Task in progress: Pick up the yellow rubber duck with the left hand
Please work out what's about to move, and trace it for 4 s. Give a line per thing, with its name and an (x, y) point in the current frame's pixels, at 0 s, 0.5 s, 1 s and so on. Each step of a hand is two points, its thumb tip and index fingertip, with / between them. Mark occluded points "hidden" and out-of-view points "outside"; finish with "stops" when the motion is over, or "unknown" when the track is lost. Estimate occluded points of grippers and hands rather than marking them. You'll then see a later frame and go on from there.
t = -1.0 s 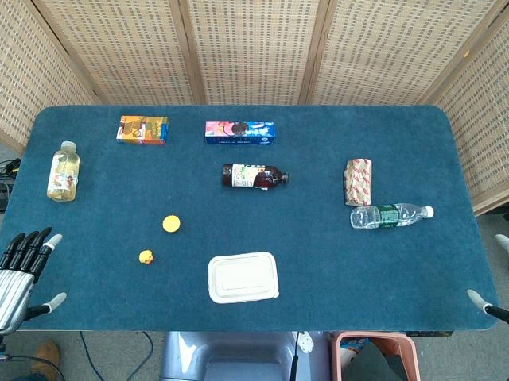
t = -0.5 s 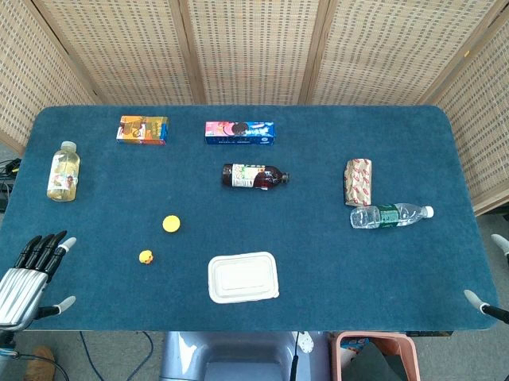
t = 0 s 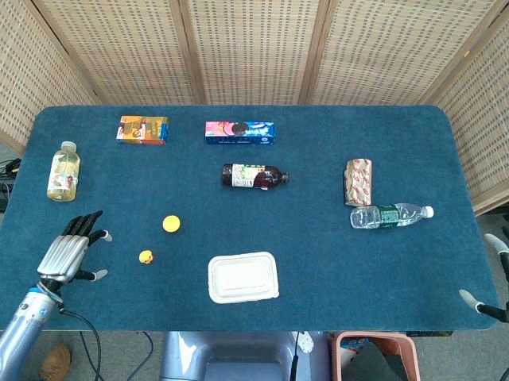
yellow rubber duck: (146, 257) (146, 257) (146, 257) (146, 255) (149, 238) (158, 228) (167, 224) stops
left robot hand: (107, 271)/(111, 240) (138, 267)/(141, 244) (143, 263)/(146, 246) (146, 262)/(148, 247) (149, 245)/(150, 230) (158, 235)/(159, 220) (167, 231)/(167, 216) (168, 232)/(169, 203) (169, 233)/(169, 184)
right robot hand: (460, 291)/(486, 235) (464, 290)/(491, 233) (465, 290)/(492, 233) (464, 289)/(491, 233) (463, 289)/(489, 233) (464, 288)/(491, 233) (466, 287)/(494, 232) stops

